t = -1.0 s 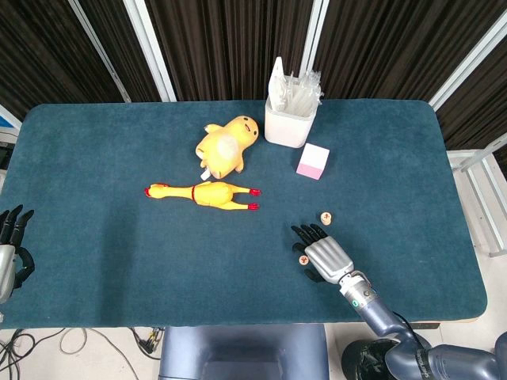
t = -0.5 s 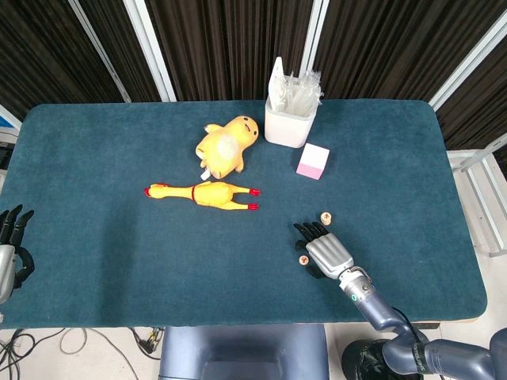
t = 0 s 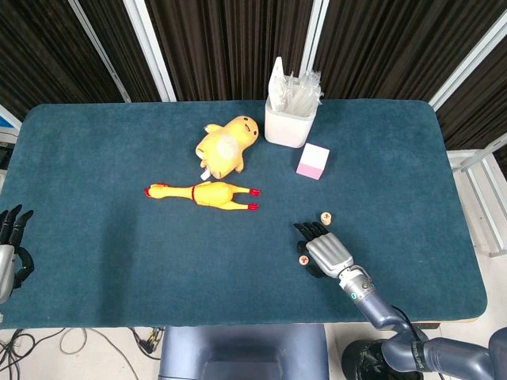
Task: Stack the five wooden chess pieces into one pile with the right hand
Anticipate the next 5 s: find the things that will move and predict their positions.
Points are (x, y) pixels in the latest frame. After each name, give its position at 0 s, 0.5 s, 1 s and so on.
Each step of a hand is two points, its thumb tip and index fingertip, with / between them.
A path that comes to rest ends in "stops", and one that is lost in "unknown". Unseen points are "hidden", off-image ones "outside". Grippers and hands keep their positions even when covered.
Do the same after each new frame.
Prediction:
round wooden chess piece: (303, 260) (303, 260) (303, 260) (303, 260) (303, 260) (309, 251) (323, 230) (329, 219) stops
right robot hand: (307, 267)/(299, 253) (305, 266)/(299, 254) (305, 265)/(300, 255) (306, 265)/(302, 255) (306, 266)/(302, 255) (311, 257)/(307, 245) (326, 237)/(321, 224) (331, 225)/(327, 213) stops

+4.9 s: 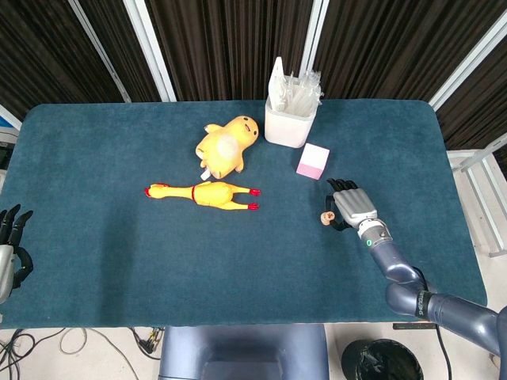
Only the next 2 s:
right robot hand: (332, 222)/(328, 210) (331, 222)/(327, 210) (329, 222)/(325, 210) (337, 221)/(331, 198) (362, 226)/(356, 186)

